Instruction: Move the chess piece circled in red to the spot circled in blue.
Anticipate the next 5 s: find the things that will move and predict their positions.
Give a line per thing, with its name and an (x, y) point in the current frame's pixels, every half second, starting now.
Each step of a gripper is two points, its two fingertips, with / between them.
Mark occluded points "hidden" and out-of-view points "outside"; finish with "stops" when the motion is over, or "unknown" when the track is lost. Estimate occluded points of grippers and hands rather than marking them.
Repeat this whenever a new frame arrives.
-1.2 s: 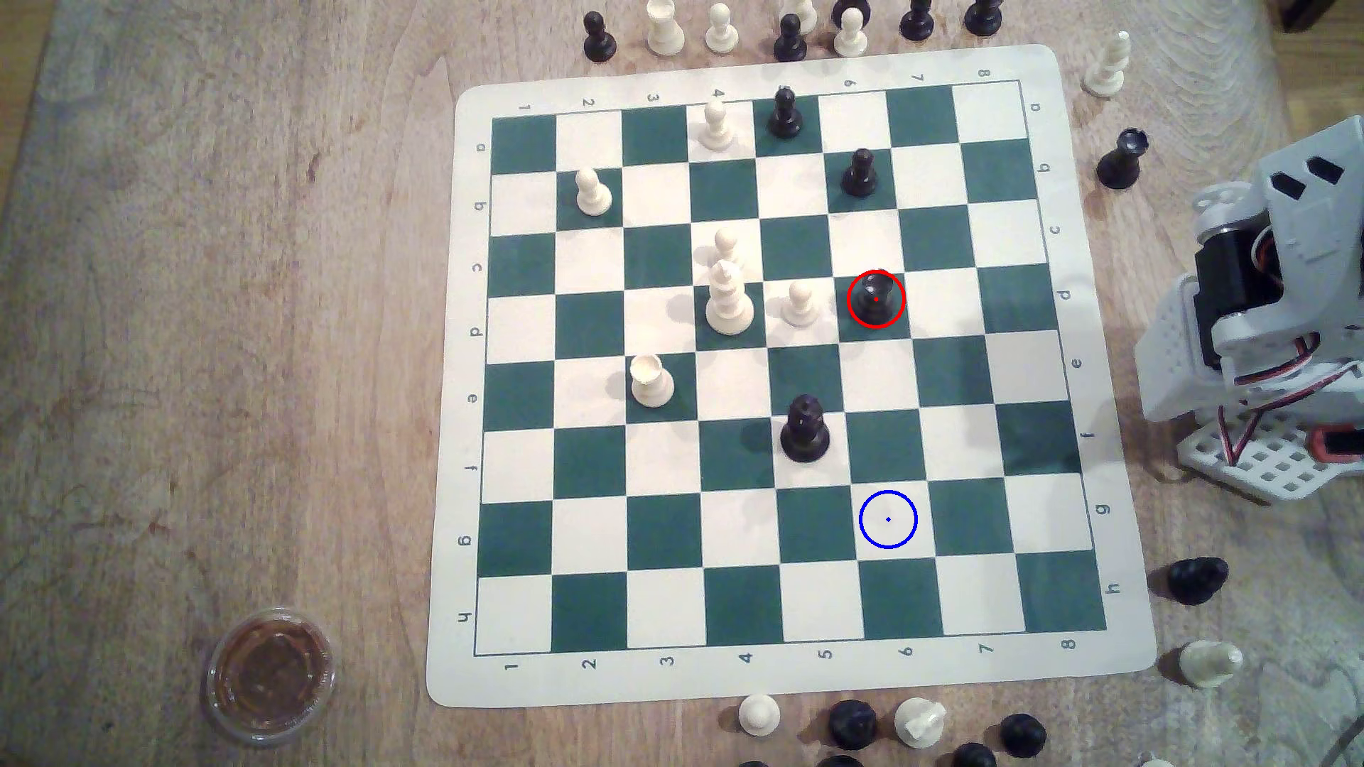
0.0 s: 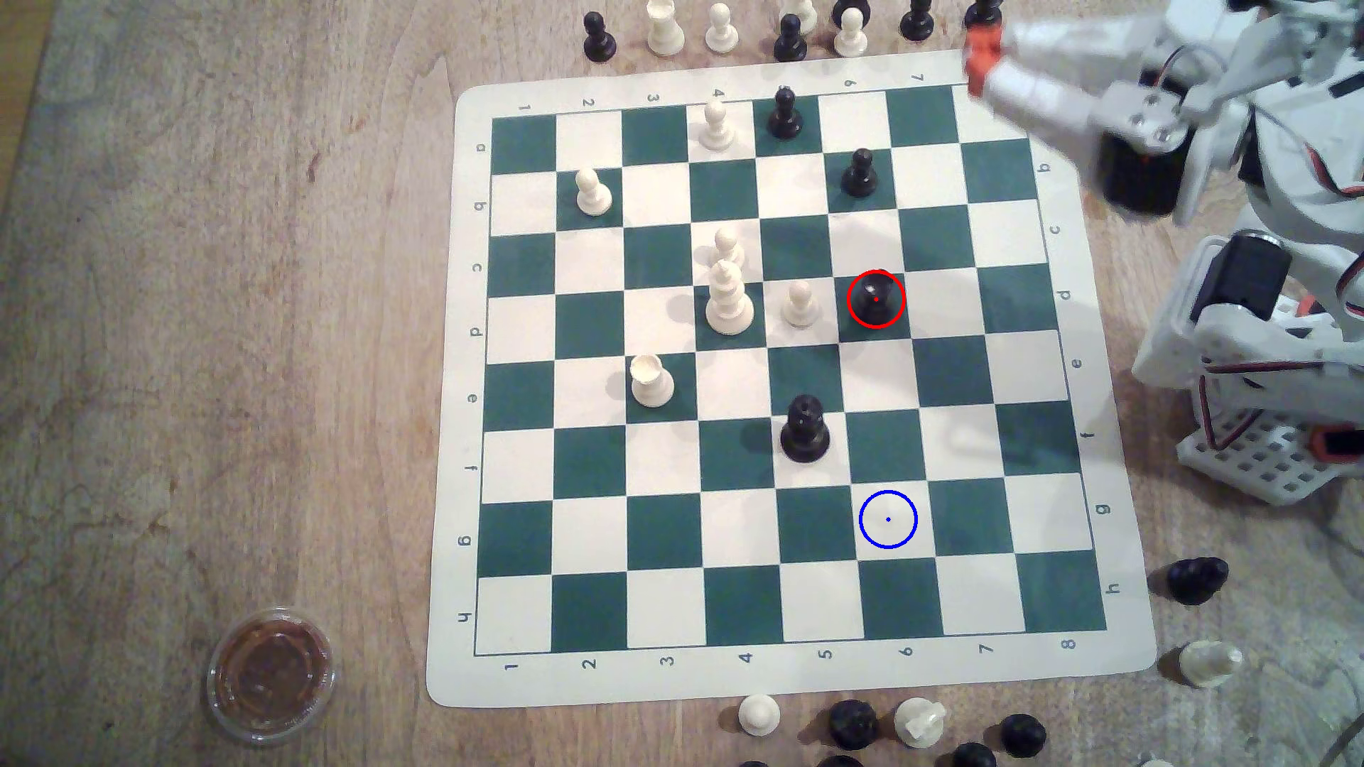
black rook: (874, 298) (874, 298) (874, 298) (874, 298) (874, 298) (874, 298) (874, 298) (876, 309) (878, 323) (884, 390) (891, 470)
gripper: (953, 72)/(953, 72) (949, 243)/(946, 256) (959, 270)/(946, 307) (922, 310)/(911, 350) (899, 281)/(884, 323) (867, 269)/(853, 308) (865, 278)/(854, 308) (862, 280)/(856, 298) (860, 282)/(856, 298) (896, 416)/(897, 435) (875, 504)/(879, 523)

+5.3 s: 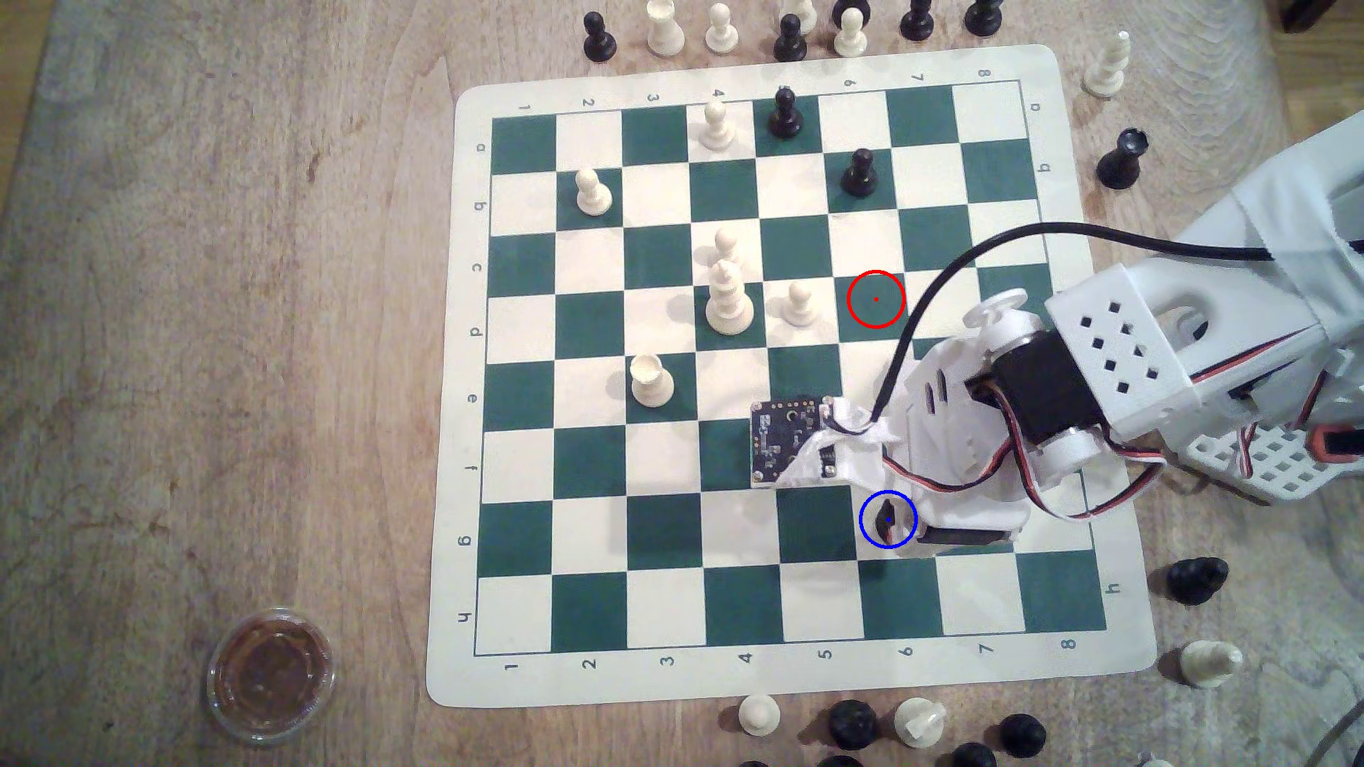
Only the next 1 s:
gripper: (885, 518)/(891, 536) (879, 520)/(885, 539) (931, 471)/(949, 540)

